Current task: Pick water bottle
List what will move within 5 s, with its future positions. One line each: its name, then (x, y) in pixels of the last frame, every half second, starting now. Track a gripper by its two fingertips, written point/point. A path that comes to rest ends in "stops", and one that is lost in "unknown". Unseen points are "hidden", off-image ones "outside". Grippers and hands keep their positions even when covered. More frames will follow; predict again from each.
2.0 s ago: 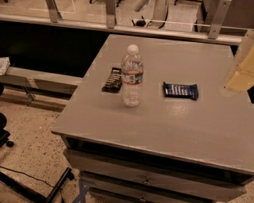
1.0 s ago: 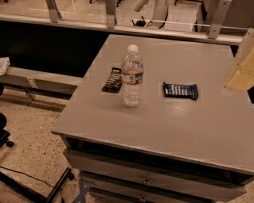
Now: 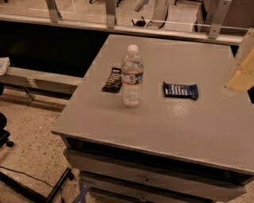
robot gripper: (229, 92)/(225, 88) (229, 92)/(226, 88) (229, 92)/(226, 88) (229, 92)/(226, 88) (229, 92)/(226, 88) (215, 88)/(212, 84) (175, 75)/(171, 72) (157, 71)/(154, 68) (144, 70)/(142, 68) (131, 71)/(129, 69) (120, 76)/(118, 73)

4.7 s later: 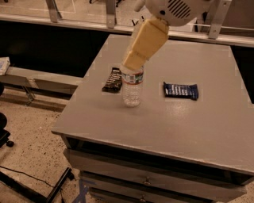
robot gripper: (127, 72)/(125, 69) (116, 78)/(115, 75) (109, 82)/(108, 78) (108, 83)/(107, 80) (120, 89)/(119, 85) (139, 96)/(138, 91) (153, 100)/(152, 96) (160, 101)/(158, 96) (151, 89)/(149, 85) (140, 78)/(139, 74) (132, 73)/(131, 70)

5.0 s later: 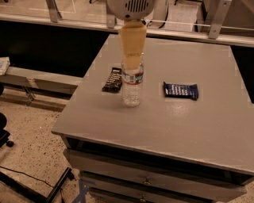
clear plastic water bottle: (132, 77) (132, 77) (132, 77) (132, 77) (132, 77) (132, 77) (132, 77) (136, 77) (145, 77) (152, 77) hidden
robot gripper: (132, 73)/(131, 70) (130, 75)/(129, 71) (127, 76)/(126, 73) (126, 78)/(126, 74) (126, 78)/(125, 75) (124, 80)/(123, 77) (123, 83)/(121, 79) (126, 87)/(125, 83) (132, 92)/(131, 87) (135, 95)/(134, 90) (138, 95)/(137, 90)

